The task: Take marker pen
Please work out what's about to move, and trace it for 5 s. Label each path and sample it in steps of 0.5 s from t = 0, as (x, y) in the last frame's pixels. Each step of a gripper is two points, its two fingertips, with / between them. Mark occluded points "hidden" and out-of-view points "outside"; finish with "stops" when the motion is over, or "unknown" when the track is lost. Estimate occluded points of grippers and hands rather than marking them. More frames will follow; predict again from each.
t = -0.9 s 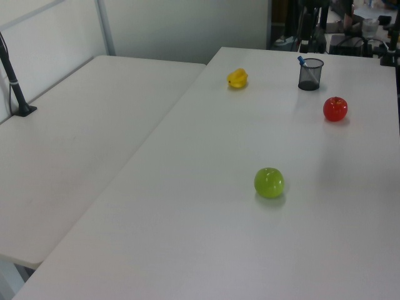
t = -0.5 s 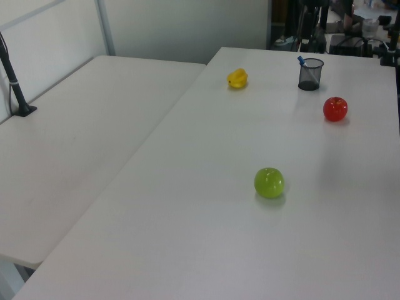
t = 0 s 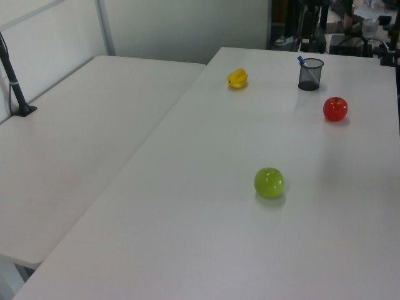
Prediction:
blue and white marker pen: (309, 71) (309, 71) (309, 71) (309, 71) (309, 71) (309, 71) (309, 71) (309, 72) (307, 67) (307, 42) (290, 29)
gripper: (308, 41)/(303, 50) (310, 36)/(304, 46) (310, 19)/(304, 29) (312, 6)/(303, 16) (306, 20)/(297, 30) (303, 37)/(294, 46) (301, 50)/(294, 59) (301, 57)/(297, 63) (300, 58)/(298, 60) (300, 28)/(298, 30) (287, 5)/(284, 6)

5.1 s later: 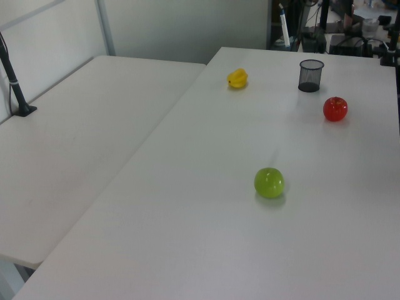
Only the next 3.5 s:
blue and white marker pen: (284, 27) (273, 67) (270, 113) (267, 140) (269, 143) (274, 136) (277, 131) (279, 127)
gripper: (280, 10)/(277, 11) (263, 49)/(260, 51) (255, 100)/(253, 102) (252, 125)/(251, 127) (255, 123)/(249, 132) (273, 80)/(266, 89) (310, 44)/(300, 50) (314, 36)/(306, 45)

